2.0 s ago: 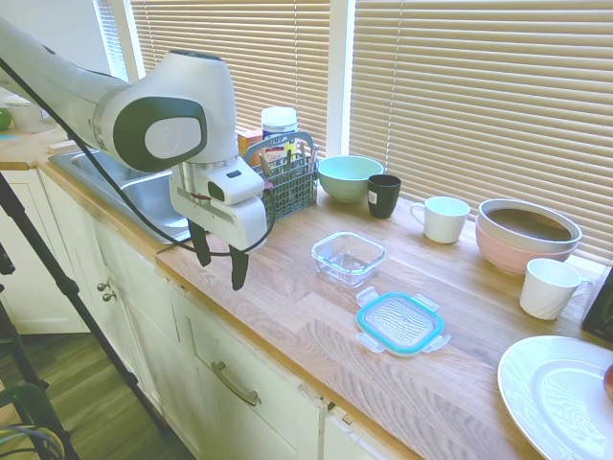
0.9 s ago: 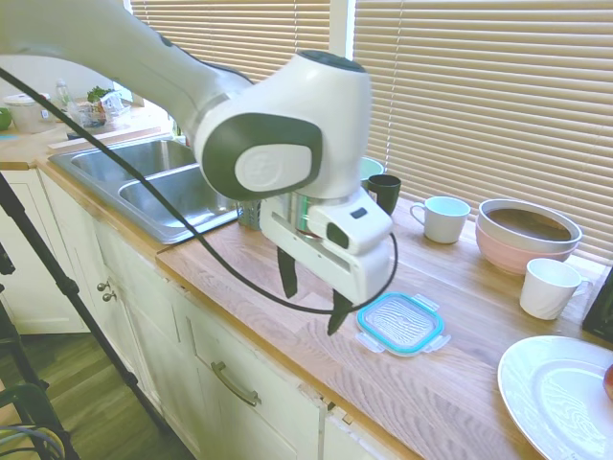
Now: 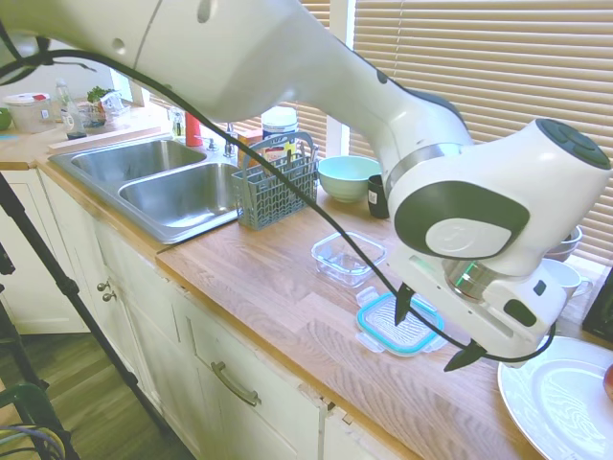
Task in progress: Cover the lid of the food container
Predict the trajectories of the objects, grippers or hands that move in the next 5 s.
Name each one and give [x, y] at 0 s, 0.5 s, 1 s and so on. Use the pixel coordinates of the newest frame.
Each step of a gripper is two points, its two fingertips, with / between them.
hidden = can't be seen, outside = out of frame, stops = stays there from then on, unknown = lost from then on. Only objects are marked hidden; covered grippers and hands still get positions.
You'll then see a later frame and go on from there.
clear lid with blue rim: [400, 323] [400, 323] [400, 323] [398, 321] [392, 318] [388, 316] [385, 314] [388, 314] [382, 299] [380, 275] [371, 254]
gripper: [443, 360]/[400, 321] [450, 344]/[410, 309] [449, 344]/[409, 308] [439, 342]/[401, 307] [433, 337]/[397, 303] [424, 332]/[403, 312] [420, 329]/[414, 323] [421, 327]/[420, 327] [415, 288]/[415, 288] [391, 241]/[391, 241] [377, 217]/[377, 217]

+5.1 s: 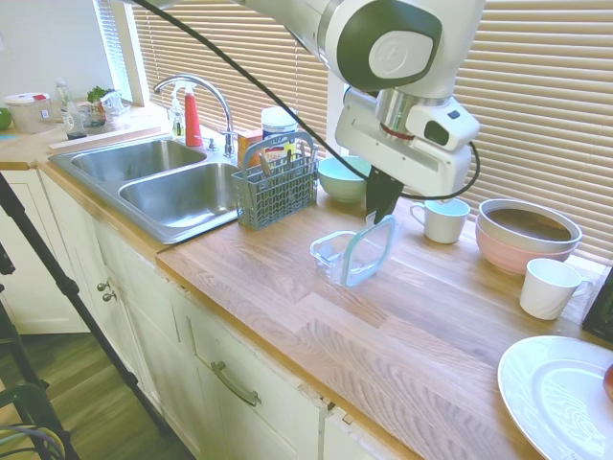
clear lid with blue rim: [370, 251] [371, 227] [372, 226] [381, 230] [377, 227] [377, 232] [378, 239] [369, 230] [363, 233] [354, 231] [347, 233]
gripper: [377, 214]/[377, 214] [378, 189]/[378, 189] [380, 188]/[380, 188] [387, 191]/[387, 191] [380, 186]/[380, 186] [387, 191]/[387, 191] [386, 200]/[386, 200] [372, 188]/[372, 188] [354, 192]/[354, 192] [340, 189]/[340, 189] [328, 199]/[328, 199]

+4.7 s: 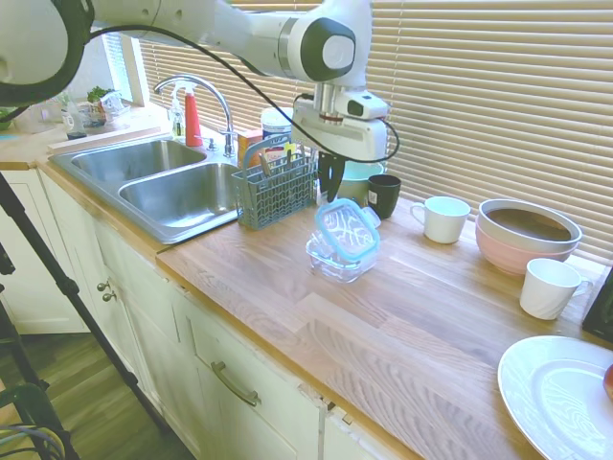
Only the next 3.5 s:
clear lid with blue rim: [348, 230] [347, 235] [347, 240] [353, 246] [355, 246] stops
clear glass food container: [343, 255] [344, 255] [346, 255] [353, 256] stops
gripper: [332, 192]/[332, 192] [328, 201]/[328, 201] [324, 213]/[324, 213] [327, 223]/[327, 223] [330, 222]/[330, 222] [331, 222]/[331, 222] [331, 222]/[330, 221] [345, 217]/[331, 212]

